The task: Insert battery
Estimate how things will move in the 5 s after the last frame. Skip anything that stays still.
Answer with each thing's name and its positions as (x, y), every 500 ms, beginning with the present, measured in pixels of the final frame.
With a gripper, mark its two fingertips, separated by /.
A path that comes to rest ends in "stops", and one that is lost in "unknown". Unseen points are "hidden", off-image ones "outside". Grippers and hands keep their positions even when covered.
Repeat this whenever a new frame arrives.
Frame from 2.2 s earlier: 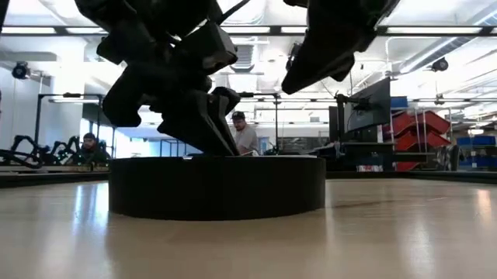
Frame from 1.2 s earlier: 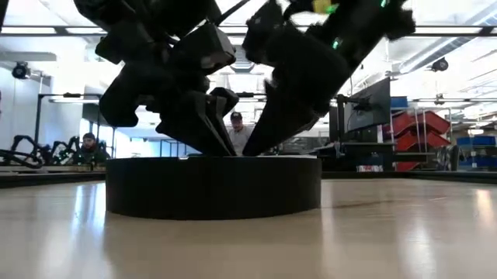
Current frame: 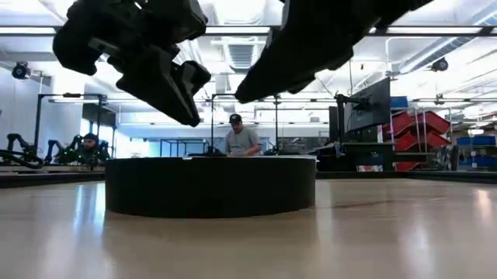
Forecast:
round black wall clock: (210, 186) (210, 186) (220, 186) (230, 186) (229, 160) (226, 128) (223, 112) (224, 101) (223, 99) (278, 91) (370, 80)
left gripper: (193, 126)/(199, 123) (172, 115)/(181, 111) (184, 142)/(193, 133) (196, 168)/(204, 155) (198, 143)/(207, 124) (198, 104)/(207, 80) (204, 77)/(209, 55) (205, 43)/(211, 26) (202, 20)/(208, 11) (198, 27)/(204, 21) (205, 52)/(210, 46)
right gripper: (241, 103)/(236, 97) (232, 140)/(226, 133) (247, 129)/(240, 122) (262, 118)/(255, 111) (271, 91)/(257, 82) (278, 59)/(256, 49) (278, 86)/(261, 47) (268, 105)/(281, 52) (259, 91)/(283, 54) (291, 64)/(312, 47) (359, 39)/(369, 38)

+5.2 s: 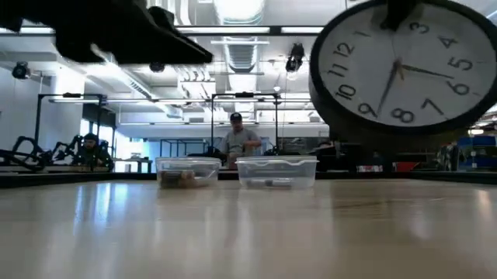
round black wall clock: (407, 76) (421, 114) (423, 141) (401, 151) (385, 160) (393, 167) (413, 161) (431, 194) (431, 194) (434, 189) (453, 181)
left gripper: (208, 62)/(212, 56) (265, 132)/(267, 110) (289, 178)/(291, 156) (291, 192)/(292, 170) (293, 204)/(292, 181) (292, 206)/(290, 182) (291, 206)/(290, 184) (290, 207)/(289, 185) (246, 183)/(257, 163) (208, 149)/(220, 139) (203, 146)/(215, 136)
right gripper: (386, 29)/(392, 35) (394, 62)/(386, 72) (394, 74)/(381, 91) (367, 90)/(368, 109) (344, 103)/(355, 124) (333, 104)/(346, 131) (323, 108)/(342, 130) (307, 119)/(340, 122) (349, 119)/(365, 116) (416, 164)/(402, 158) (469, 162)/(456, 158)

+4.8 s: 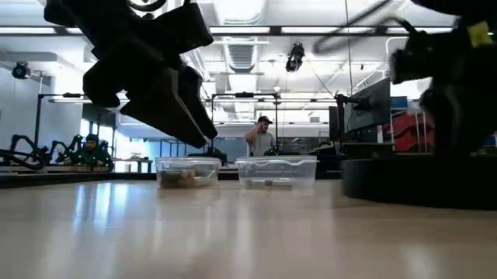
round black wall clock: (439, 182) (475, 178) stops
black flashlight with strap: hidden hidden hidden hidden hidden hidden hidden hidden hidden (394, 165) (338, 184)
left gripper: (203, 146)/(215, 136) (203, 146)/(215, 136) (189, 127)/(199, 118) (175, 107)/(182, 100) (126, 88)/(149, 95) (115, 67)/(148, 82) (64, 75)/(151, 104) (128, 81)/(167, 93) (172, 95)/(184, 94) (197, 103)/(209, 98) (208, 110)/(228, 106)
right gripper: (458, 169)/(444, 165) (485, 152)/(474, 148) (484, 104)/(455, 88) (483, 57)/(435, 28) outside outside outside outside outside (358, 152)/(347, 143) (287, 158)/(280, 149)

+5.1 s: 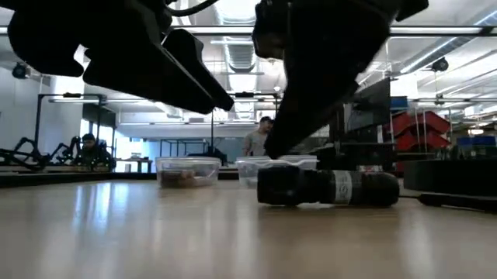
black flashlight with strap: (327, 188) (332, 190) (325, 187) (326, 187) (327, 188) (319, 150) (276, 76) (234, 59) (244, 79) (254, 100) (263, 122)
left gripper: (210, 112)/(231, 108) (252, 155)/(269, 145) (330, 184)/(342, 170) (343, 194)/(344, 182) (355, 204)/(347, 193) (345, 165)/(335, 157) (303, 78)/(293, 73) (264, 51)/(254, 47) (267, 67)/(259, 65) (272, 84)/(266, 84) (284, 106)/(275, 107)
right gripper: (273, 159)/(266, 150) (321, 133)/(314, 126) (388, 118)/(381, 112) (403, 126)/(396, 119) (417, 134)/(410, 127) (419, 112)/(412, 106) (377, 67)/(371, 61) (311, 57)/(304, 50) (287, 60)/(281, 54) (269, 66)/(263, 61) (273, 87)/(267, 82)

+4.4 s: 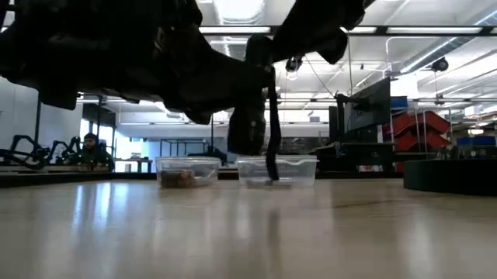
black flashlight with strap: (252, 95) (261, 117) (269, 131) (277, 138) (290, 141) (308, 140) (326, 139) (327, 138) (328, 137) (326, 138) (320, 141)
left gripper: (270, 79)/(264, 79) (281, 102)/(273, 102) (290, 119)/(282, 120) (298, 132)/(289, 133) (314, 138)/(304, 138) (334, 139)/(324, 139) (355, 139)/(344, 140) (355, 139)/(345, 140) (356, 139)/(345, 139) (354, 138)/(343, 139) (348, 141)/(337, 142)
right gripper: (268, 62)/(262, 57) (272, 83)/(266, 78) (279, 92)/(273, 86) (288, 93)/(282, 87) (298, 94)/(292, 86) (309, 93)/(303, 86) (319, 93)/(313, 85) (328, 90)/(310, 84) (333, 83)/(305, 82) (323, 65)/(298, 75) (321, 67)/(301, 49)

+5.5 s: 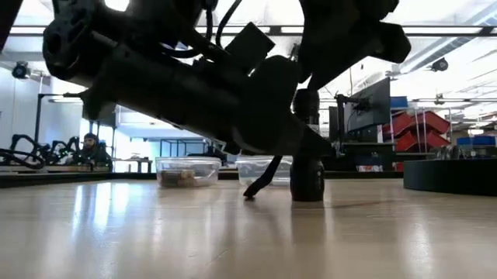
black flashlight with strap: (307, 146) (305, 147) (305, 147) (305, 147) (306, 146) (302, 141) (293, 138) (289, 140) (290, 144) stops
left gripper: (333, 150)/(324, 149) (329, 150)/(321, 150) (329, 150)/(321, 150) (329, 150)/(321, 150) (331, 149)/(322, 149) (329, 145)/(319, 144) (319, 141)/(310, 142) (313, 143)/(305, 143) (313, 146)/(305, 146) stops
right gripper: (311, 91)/(298, 82) (306, 97)/(286, 88) (319, 105)/(294, 98) (316, 113)/(299, 107) (313, 112)/(301, 107) (301, 97)/(292, 90) (293, 87)/(285, 80) (296, 93)/(282, 86) (297, 102)/(274, 95) (296, 104)/(269, 97) (297, 105)/(272, 99)

